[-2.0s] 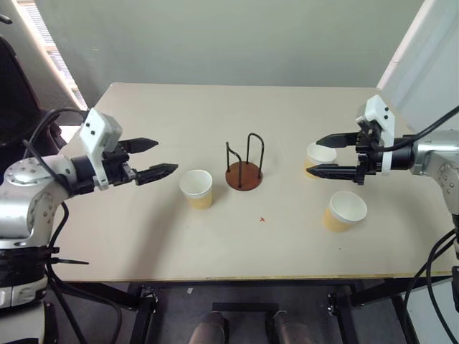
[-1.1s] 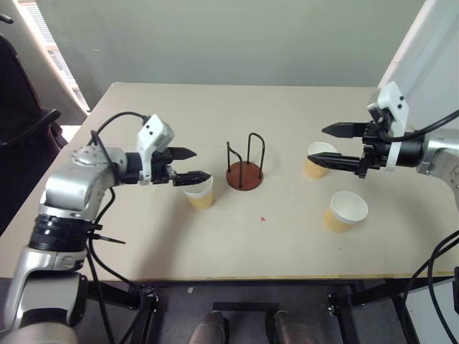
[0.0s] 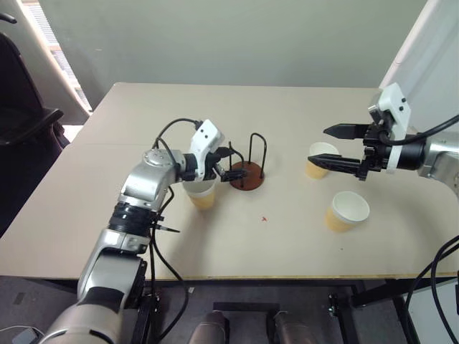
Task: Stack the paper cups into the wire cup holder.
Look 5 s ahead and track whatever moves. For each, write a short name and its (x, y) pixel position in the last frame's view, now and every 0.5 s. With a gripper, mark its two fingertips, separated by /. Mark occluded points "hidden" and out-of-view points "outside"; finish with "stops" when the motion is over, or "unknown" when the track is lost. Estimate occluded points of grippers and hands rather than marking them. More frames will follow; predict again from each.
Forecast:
wire cup holder with wooden base: (246, 165) (246, 165) (248, 166) (256, 169) (269, 195) (271, 205) stops
yellow and white paper cup: (321, 160) (321, 160) (321, 160) (321, 160) (321, 160) (321, 160) (321, 160) (321, 160) (321, 160) (321, 158) (314, 139)
left gripper: (235, 151)/(249, 173) (244, 155)/(256, 171) (251, 165)/(254, 168) (256, 167)/(259, 170) (264, 191)/(267, 194) (264, 202)/(267, 207) (247, 184)/(249, 202) (229, 166)/(232, 198) (221, 157)/(227, 188) (218, 155)/(224, 186) (218, 159)/(223, 190)
right gripper: (323, 131)/(307, 158) (321, 133)/(306, 159) (323, 135)/(307, 161) (331, 134)/(316, 162) (337, 149)/(327, 181) (324, 152)/(315, 183) (320, 148)/(310, 177) (316, 144)/(306, 171) (320, 152)/(313, 174) (319, 160)/(316, 166) (317, 141)/(312, 150)

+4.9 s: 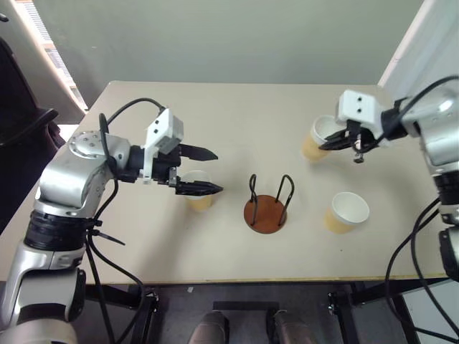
yellow and white paper cup: (321, 138) (285, 143) (277, 168) (271, 195) (270, 200) stops
yellow and white paper cup: (197, 189) (197, 189) (197, 189) (197, 189) (197, 189) (197, 189) (197, 189) (194, 181) (224, 147) (261, 154) (275, 168)
left gripper: (218, 158)/(223, 189) (220, 162)/(224, 193) (220, 161)/(224, 193) (220, 159)/(225, 190) (196, 170)/(201, 203) (192, 176)/(196, 210) (194, 179)/(196, 214) (199, 174)/(202, 196) (226, 140)/(229, 166) (261, 142)/(263, 175) (278, 150)/(276, 185)
right gripper: (324, 139)/(318, 148) (290, 149)/(285, 160) (283, 173)/(279, 183) (271, 171)/(276, 191) (277, 146)/(278, 169) (277, 140)/(278, 162) (277, 140)/(278, 163) (278, 144)/(278, 167) (300, 150)/(302, 174) (322, 156)/(326, 182) (333, 153)/(336, 180)

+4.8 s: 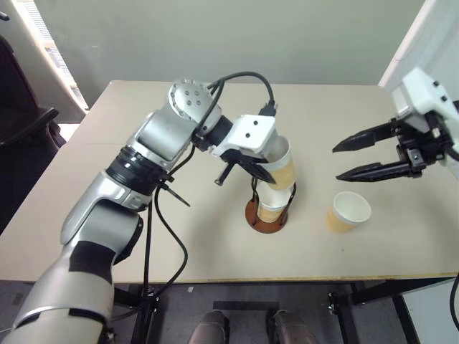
yellow and white paper cup: (275, 163) (275, 175) (275, 187) (275, 197) stops
yellow and white paper cup: (346, 211) (346, 211) (346, 211) (346, 211) (346, 211) (347, 209) (347, 180) (309, 152) (282, 171) (276, 183) (273, 192)
left gripper: (275, 148)/(276, 183) (282, 153)/(276, 188) (289, 158)/(276, 193) (286, 158)/(270, 193) (248, 137)/(241, 175) (225, 139)/(225, 176) (206, 145)/(206, 180) (202, 145)/(201, 179) (201, 145)/(200, 179) (194, 138)/(196, 171) (184, 127)/(189, 159)
right gripper: (332, 150)/(336, 178) (334, 157)/(338, 183) (337, 163)/(340, 188) (340, 176)/(342, 200) (346, 208)/(346, 230) (349, 209)/(349, 227) (349, 184)/(345, 193) (315, 157)/(310, 169) (288, 176)/(286, 186) (292, 149)/(289, 169) (306, 94)/(301, 130)

